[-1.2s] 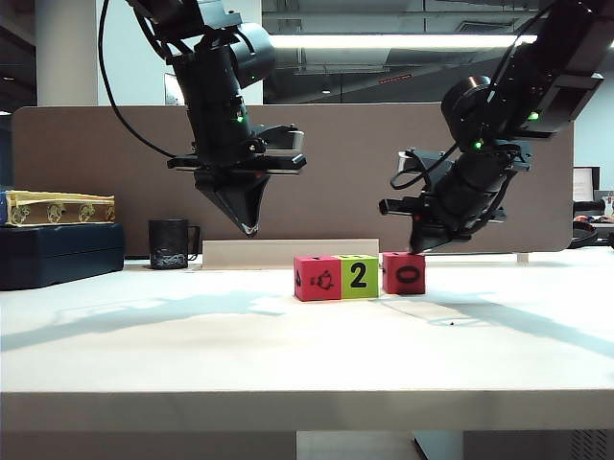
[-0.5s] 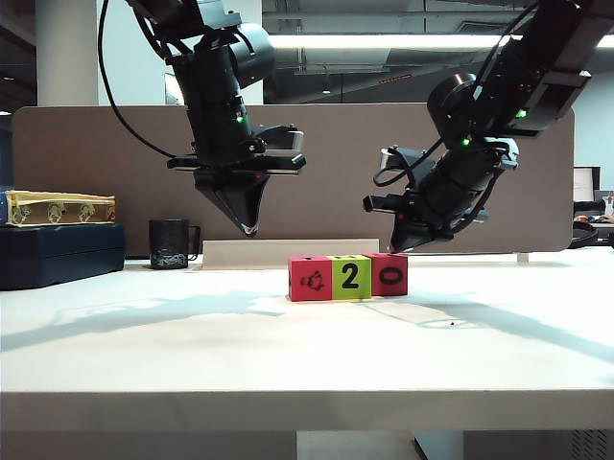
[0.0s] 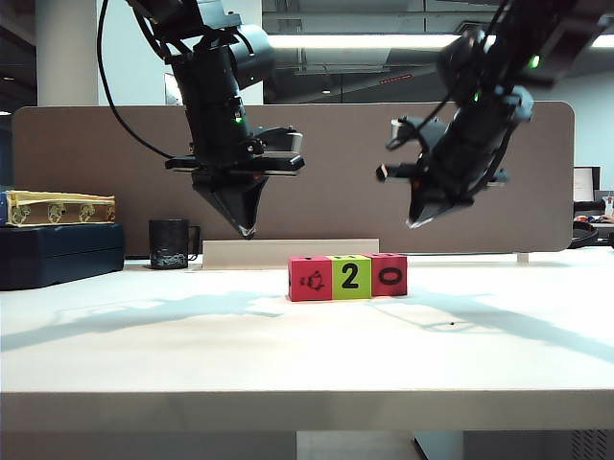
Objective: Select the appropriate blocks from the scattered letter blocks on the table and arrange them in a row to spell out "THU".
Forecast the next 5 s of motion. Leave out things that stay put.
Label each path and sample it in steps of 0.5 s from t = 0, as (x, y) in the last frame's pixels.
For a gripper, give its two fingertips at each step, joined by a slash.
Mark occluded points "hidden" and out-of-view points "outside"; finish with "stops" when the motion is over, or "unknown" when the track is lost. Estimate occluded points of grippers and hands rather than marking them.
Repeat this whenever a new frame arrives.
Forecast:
robot's left gripper: (250, 237)/(250, 237) (254, 231)/(255, 231) (242, 213)/(243, 213) (199, 51)/(199, 50) (56, 69)/(57, 69) outside outside outside outside outside outside
robot's right gripper: (409, 224)/(410, 224) (417, 192)/(418, 192) (411, 187)/(412, 187) (491, 83)/(492, 83) outside outside stops

